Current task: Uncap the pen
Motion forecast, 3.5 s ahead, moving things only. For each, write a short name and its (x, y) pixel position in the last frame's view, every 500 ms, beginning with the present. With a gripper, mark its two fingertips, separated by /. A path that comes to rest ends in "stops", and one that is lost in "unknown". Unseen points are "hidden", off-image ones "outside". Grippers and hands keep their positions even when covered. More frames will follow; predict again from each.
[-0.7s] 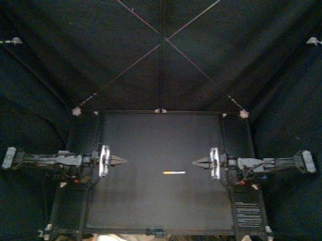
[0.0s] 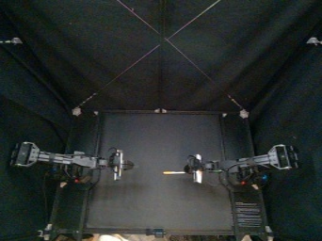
white pen with orange cap: (174, 173) (174, 173) (172, 171) (169, 169) (165, 166) (160, 162) stops
robot's left gripper: (135, 167)/(135, 167) (140, 168)/(140, 172) (142, 164)/(141, 176) (144, 164)/(143, 175) (149, 160)/(149, 171) (149, 158)/(150, 169) (149, 156)/(150, 167) (149, 157)/(150, 164)
robot's right gripper: (187, 174)/(187, 174) (184, 180)/(184, 171) (187, 178)/(187, 170) (187, 176)/(188, 172) (177, 172)/(177, 169) (173, 168)/(173, 164) stops

